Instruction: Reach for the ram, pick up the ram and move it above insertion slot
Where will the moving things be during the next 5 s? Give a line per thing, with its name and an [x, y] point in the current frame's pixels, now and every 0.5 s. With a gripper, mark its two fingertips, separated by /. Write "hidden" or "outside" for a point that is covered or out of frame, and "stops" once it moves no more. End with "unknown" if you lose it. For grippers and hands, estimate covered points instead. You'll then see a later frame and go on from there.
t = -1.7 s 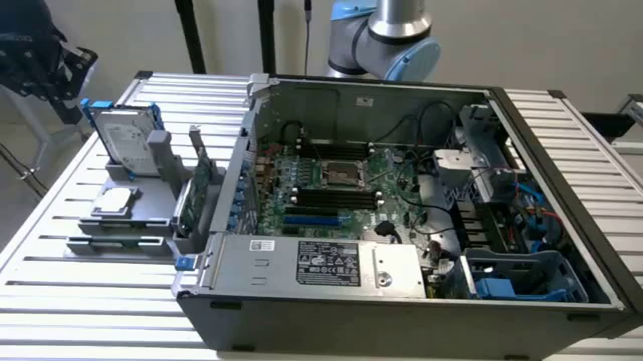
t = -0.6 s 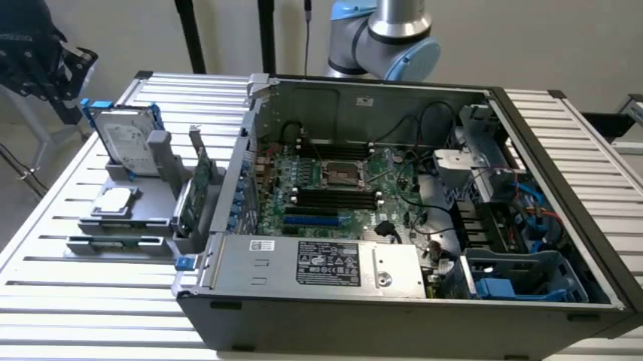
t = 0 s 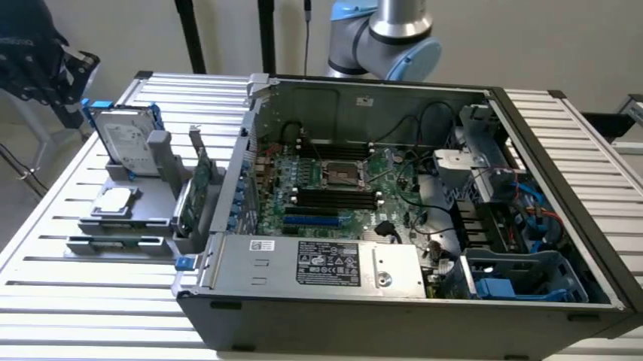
gripper: [77, 125]/[77, 125] [76, 138]/[75, 138] [71, 155]/[70, 155] [72, 169]/[72, 169] stops

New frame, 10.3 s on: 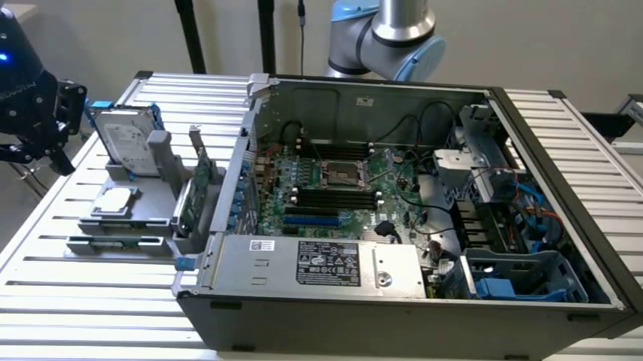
gripper: [66, 172]/[66, 173] [66, 173]/[66, 173] [66, 173]/[65, 173] [65, 173]/[65, 174] [65, 174]/[65, 174] [65, 174]/[65, 174] [65, 174]/[65, 174] [68, 170]/[62, 179] [73, 163]/[61, 183] [79, 166]/[66, 189] [85, 171]/[72, 194]

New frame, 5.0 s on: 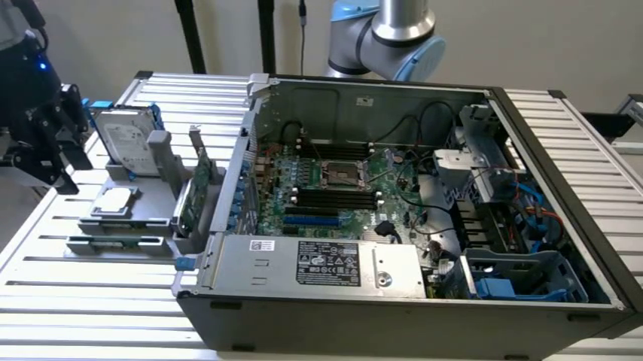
gripper: [85, 171]/[72, 194] [90, 177]/[78, 199] [94, 182]/[82, 204] [96, 188]/[85, 210] [98, 194]/[87, 217] [101, 199]/[90, 222] [104, 204]/[93, 227] [106, 208]/[97, 231] [109, 212]/[100, 235] [112, 216]/[103, 238] [115, 220]/[106, 242]

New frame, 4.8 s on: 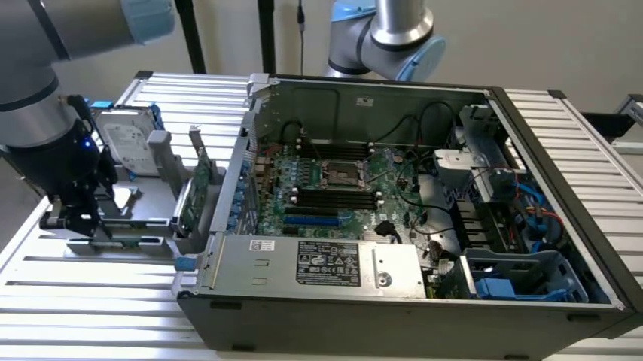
gripper: [114, 218]/[105, 241] [117, 222]/[108, 244] [119, 225]/[111, 248] [122, 229]/[114, 251] [124, 232]/[116, 254] [125, 232]/[117, 254] [126, 231]/[118, 253] [127, 232]/[119, 254] [128, 233]/[121, 254] [127, 237]/[123, 251] [125, 243]/[124, 246]

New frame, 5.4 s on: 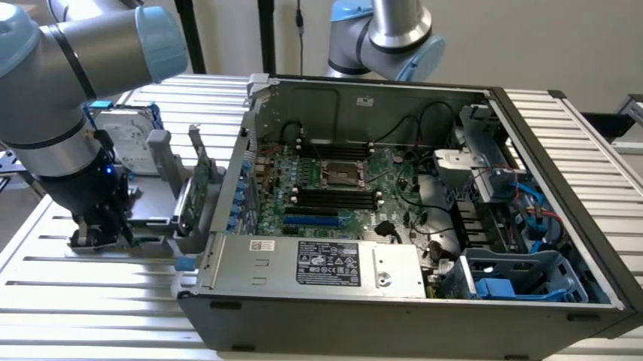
green RAM stick: [118, 242] [118, 242] [116, 239] [113, 232] [109, 226] [106, 219] [104, 211] [107, 199] [109, 187] [112, 175] [118, 167]
gripper: [125, 243]/[125, 245] [125, 243]/[125, 245] [125, 243]/[125, 245] [122, 239]/[122, 240] [117, 230]/[116, 232] [113, 221]/[112, 223] [111, 211]/[110, 213] [112, 201]/[111, 203] [118, 190]/[117, 191] [126, 177]/[125, 179] [138, 165]/[137, 166]

